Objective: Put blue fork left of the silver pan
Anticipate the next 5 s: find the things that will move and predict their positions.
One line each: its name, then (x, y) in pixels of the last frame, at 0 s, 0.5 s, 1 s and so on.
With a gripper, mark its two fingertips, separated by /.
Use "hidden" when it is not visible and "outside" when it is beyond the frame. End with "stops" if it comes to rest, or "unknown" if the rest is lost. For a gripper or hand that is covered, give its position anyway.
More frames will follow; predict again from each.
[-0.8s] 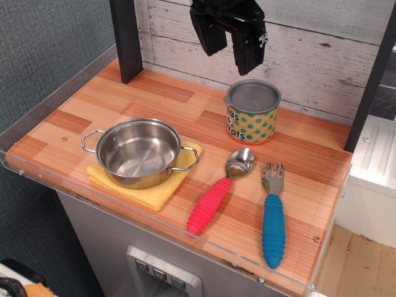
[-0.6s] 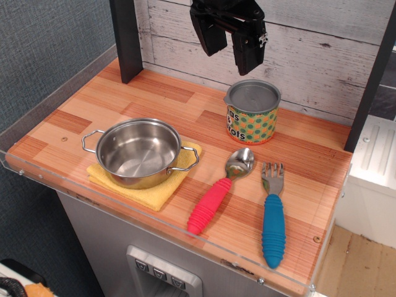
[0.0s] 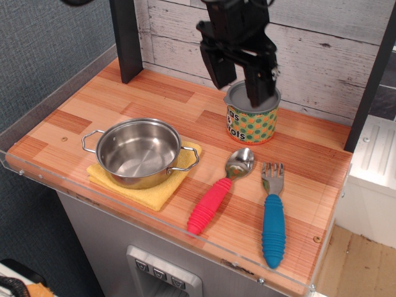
blue-handled fork: (273, 217) (273, 217) (273, 217) (273, 217) (273, 217) (273, 214) (271, 201) (256, 181) (188, 134) (131, 102) (95, 91)
black robot gripper: (225, 85)/(261, 104) (255, 126)/(303, 146) (252, 170)/(306, 185) (249, 209)/(307, 218) (244, 218)/(300, 228) (253, 214)/(293, 222) (257, 199)/(289, 207) (246, 178)/(272, 186) (180, 131)/(203, 138) (123, 101)/(144, 107) (87, 91)/(105, 98)

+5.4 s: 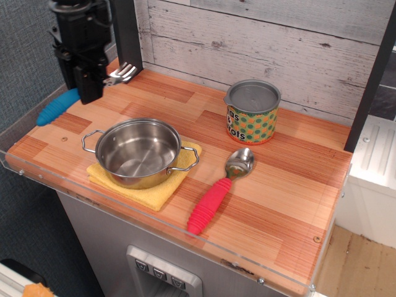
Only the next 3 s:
blue-handled fork: (84, 94) (77, 112) (75, 125) (78, 129) (81, 132) stops
black robot gripper: (75, 94)/(91, 102) (69, 111)/(86, 119) (67, 124)/(83, 132) (70, 128)/(87, 135) (71, 128)/(93, 135) (67, 123)/(96, 134) (62, 109)/(95, 120)

